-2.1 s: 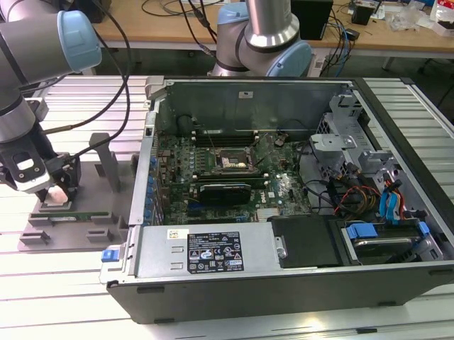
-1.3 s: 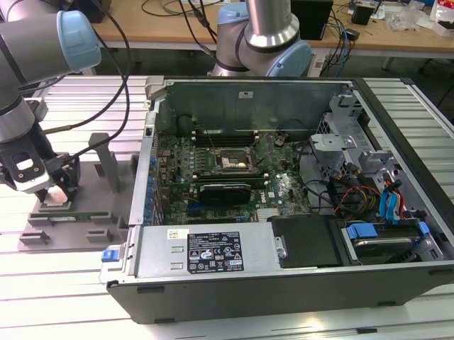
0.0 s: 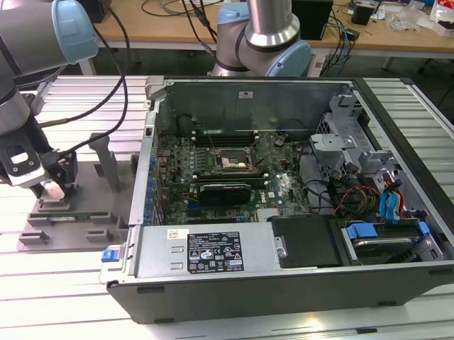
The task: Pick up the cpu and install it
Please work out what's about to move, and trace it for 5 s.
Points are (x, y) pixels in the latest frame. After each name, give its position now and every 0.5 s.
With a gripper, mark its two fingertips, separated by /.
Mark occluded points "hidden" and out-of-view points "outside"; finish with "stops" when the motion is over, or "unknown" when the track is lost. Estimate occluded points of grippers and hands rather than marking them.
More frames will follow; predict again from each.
silver square CPU: (52, 191) (51, 189) (50, 187) (48, 185) (46, 182) (43, 178) (40, 175) (38, 172) (35, 168) (32, 164) (29, 160)
gripper: (75, 196)/(51, 198) (74, 194)/(50, 196) (73, 193)/(49, 195) (72, 192)/(48, 193) (70, 189)/(46, 191) (68, 186)/(44, 188) (67, 183)/(42, 185) (64, 179)/(39, 181) (62, 175)/(36, 177) (58, 170)/(32, 171) (56, 166)/(30, 168)

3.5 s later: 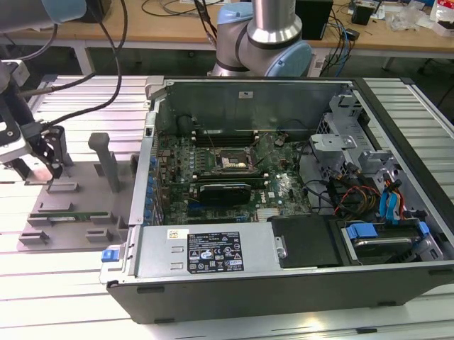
silver square CPU: (38, 172) (35, 168) (32, 164) (29, 160) (26, 156) (22, 151) (17, 145) (13, 139) (8, 131) (4, 121) (1, 115)
gripper: (64, 179)/(39, 181) (62, 175)/(36, 177) (58, 170)/(32, 171) (56, 166)/(30, 168) (54, 162)/(26, 164) (51, 158)/(23, 159) (48, 153)/(20, 155) (44, 147)/(15, 149) (40, 140)/(10, 142) (33, 129)/(2, 131) (28, 121)/outside

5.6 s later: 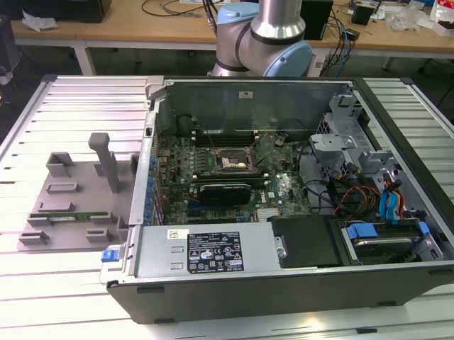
silver square CPU: hidden hidden (7, 96) (16, 96) (26, 97) (38, 97) (50, 99) (62, 102) (75, 103) (90, 104) (101, 104)
gripper: (21, 110)/outside (29, 110)/outside (40, 110)/(7, 111) (51, 110)/(18, 111) (60, 110)/(27, 111) (71, 110)/(38, 111) (81, 110)/(49, 112) (91, 113)/(60, 115) (103, 115)/(72, 116) (116, 115)/(85, 116) (125, 115)/(95, 117)

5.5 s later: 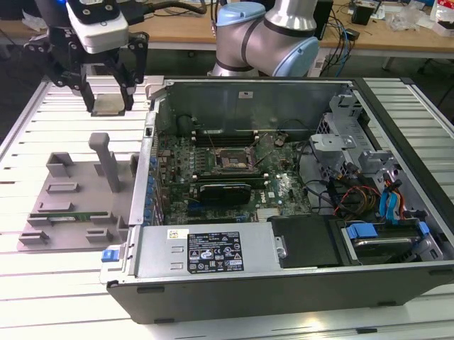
silver square CPU: (109, 105) (113, 106) (132, 108) (143, 109) (150, 110) (156, 112) (161, 113) (167, 113) (172, 115) (175, 116) (177, 117)
gripper: (132, 116)/(102, 117) (138, 117)/(108, 118) (157, 119)/(128, 120) (164, 120)/(135, 121) (170, 120)/(141, 122) (175, 121)/(147, 122) (181, 122)/(153, 123) (184, 123)/(156, 125) (188, 124)/(160, 126) (192, 126)/(165, 127) (195, 126)/(167, 128)

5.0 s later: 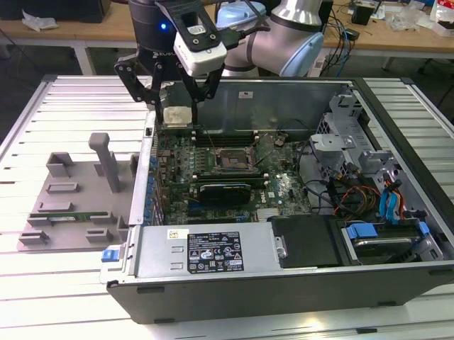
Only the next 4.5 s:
silver square CPU: (177, 117) (180, 118) (184, 119) (192, 118) (196, 119) (200, 119) (203, 120) (208, 121) (212, 123) (215, 124)
gripper: (195, 126)/(167, 128) (198, 127)/(170, 129) (201, 129)/(174, 130) (207, 127)/(180, 128) (210, 126)/(184, 128) (214, 127)/(188, 129) (217, 128)/(191, 129) (219, 130)/(194, 131) (226, 130)/(202, 131) (229, 131)/(205, 133)

